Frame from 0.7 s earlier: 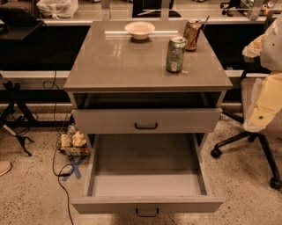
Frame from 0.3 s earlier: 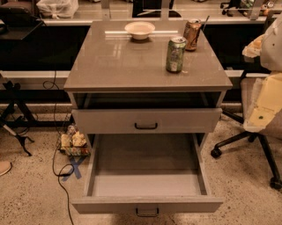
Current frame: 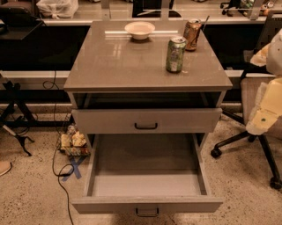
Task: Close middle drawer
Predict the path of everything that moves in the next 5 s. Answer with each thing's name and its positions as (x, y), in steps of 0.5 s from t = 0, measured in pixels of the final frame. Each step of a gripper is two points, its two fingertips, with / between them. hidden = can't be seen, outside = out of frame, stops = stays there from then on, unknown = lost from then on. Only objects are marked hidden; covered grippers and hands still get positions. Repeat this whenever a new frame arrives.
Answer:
gray drawer with black handle: (147, 173) (147, 173) (147, 173) (147, 173) (147, 173) (147, 173) (147, 173) (147, 173) (147, 173) (147, 166) (146, 156)
robot gripper: (252, 62)/(251, 131) (252, 117)/(245, 151) (247, 146)/(241, 162) (240, 162)/(238, 169) (231, 178)/(230, 182) (221, 193)/(221, 198) (213, 206)/(214, 211) (204, 214)/(206, 218) (193, 213)/(195, 217) (187, 205)/(188, 209) (180, 197)/(182, 201)

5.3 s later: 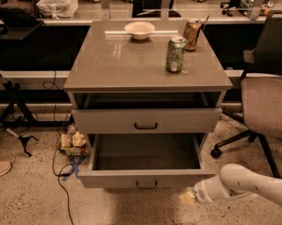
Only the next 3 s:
gray drawer with black handle: (146, 156) (146, 154) (146, 150) (146, 143) (145, 139) stops
robot gripper: (180, 197)/(182, 201) (178, 184)/(179, 188) (177, 178)/(178, 182) (173, 168)/(174, 171) (170, 152)/(171, 156) (168, 149)/(169, 152) (173, 152)/(174, 155)

